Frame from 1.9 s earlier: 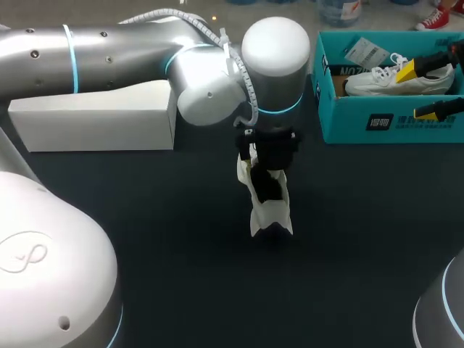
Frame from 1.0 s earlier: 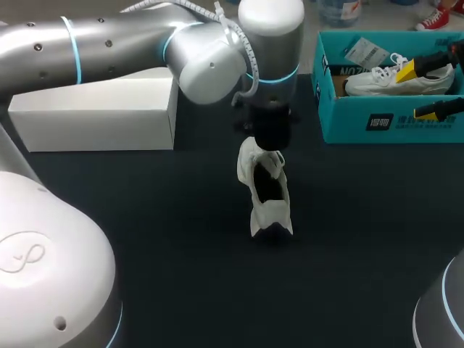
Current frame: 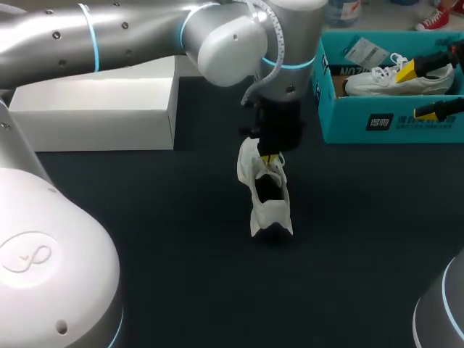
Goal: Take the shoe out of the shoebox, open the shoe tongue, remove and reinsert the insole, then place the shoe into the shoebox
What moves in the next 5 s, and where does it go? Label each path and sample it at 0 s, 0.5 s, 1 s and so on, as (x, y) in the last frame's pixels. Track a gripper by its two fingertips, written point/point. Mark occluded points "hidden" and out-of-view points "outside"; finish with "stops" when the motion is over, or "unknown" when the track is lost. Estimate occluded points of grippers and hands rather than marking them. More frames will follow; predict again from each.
robot's left gripper: (267, 160)/(267, 160) (266, 171)/(265, 171) (269, 167)/(269, 167) (268, 167)/(268, 168) (268, 167)/(268, 168) (268, 167)/(268, 168) (268, 167)/(268, 168) (270, 166)/(270, 167) (269, 169)/(269, 169) (272, 172)/(272, 173) (266, 189)/(266, 189)

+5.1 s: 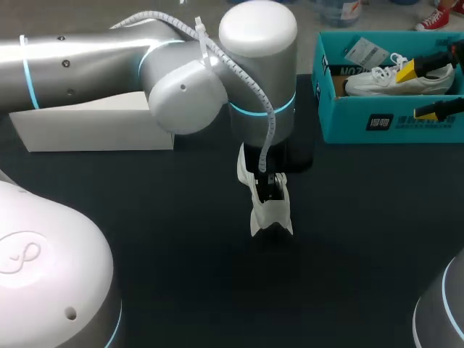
white sneaker: (265, 189) (265, 189) (265, 189) (265, 189) (267, 177) (265, 149) (262, 122) (260, 120) (228, 99) (167, 84) (115, 76)
robot's left gripper: (266, 193)/(266, 194) (274, 192)/(276, 215) (273, 199)/(277, 231) (272, 214)/(275, 240) (277, 218)/(278, 225) (276, 191)/(276, 197) (272, 163)/(272, 170) (269, 162)/(269, 169) (226, 140)/(224, 146) (158, 121)/(156, 126) (104, 109)/(102, 113)

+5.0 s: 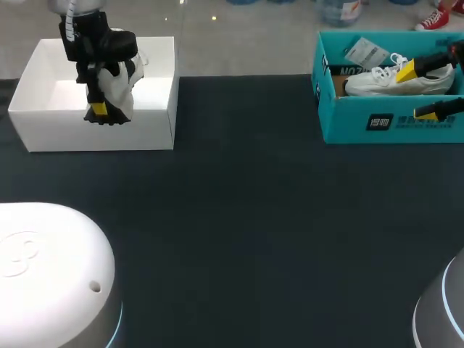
white sneaker: (115, 76) (114, 75) (88, 69) (52, 62) (42, 55) (43, 50) (46, 47) (57, 46) (70, 51) (74, 55) (77, 56)
robot's left gripper: (104, 109)/(102, 113) (103, 109)/(102, 114) (73, 97)/(70, 102) (25, 94)/(21, 98) (24, 86)/(20, 90) (25, 75)/(22, 79) (28, 73)/(24, 77) (18, 66)/(11, 69) (17, 66)/(9, 67) (15, 58)/(7, 57) (19, 58)/(11, 58)

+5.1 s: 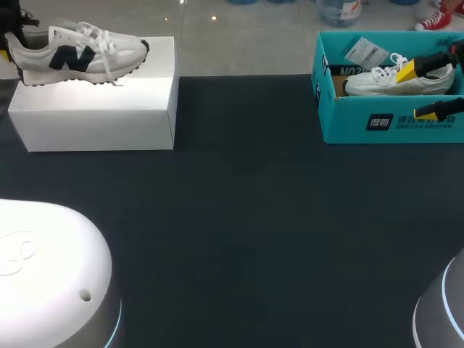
white sneaker: (78, 56) (88, 70) (96, 85) (101, 100) (103, 105) (103, 109) (104, 112) stops
robot's left gripper: (19, 59)/(11, 59) (33, 72)/(26, 71) (41, 86)/(34, 85) (48, 101)/(42, 100) (51, 119)/(45, 118) (59, 118)/(42, 116) (63, 89)/(29, 89) (50, 55)/(13, 58) stops
robot's right gripper: (396, 82)/(413, 113) (396, 82)/(413, 113) (396, 82)/(413, 113) (396, 82)/(413, 113) (396, 82)/(413, 113) (396, 82)/(413, 113) (396, 82)/(413, 113) (396, 82)/(413, 113) (396, 82)/(413, 113) (395, 73)/(419, 99) (420, 61)/(455, 79)

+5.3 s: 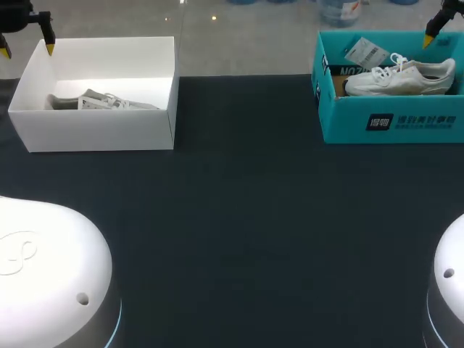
robot's right gripper: (426, 47)/(463, 63) (424, 44)/(463, 58) (437, 44)/outside (438, 48)/outside (439, 45)/outside (434, 61)/outside (435, 65)/outside (432, 69)/(463, 70) (428, 78)/(460, 79) (440, 82)/(453, 82) (446, 80)/(452, 81)

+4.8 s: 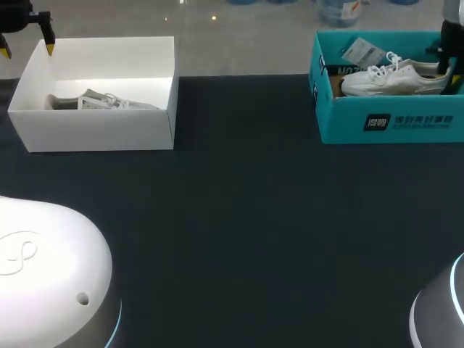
white sneaker: (397, 81) (401, 71) (405, 61) (409, 51) (409, 29) (409, 18) (409, 18) (394, 25) (368, 53) (346, 80) (326, 106)
robot's right gripper: (444, 82)/(450, 82) (452, 73)/(454, 73) (455, 58)/(457, 58) (461, 33)/outside outside outside outside (450, 4)/(453, 3) (425, 33)/(428, 32) (404, 57)/(408, 56) (385, 74)/(389, 74)

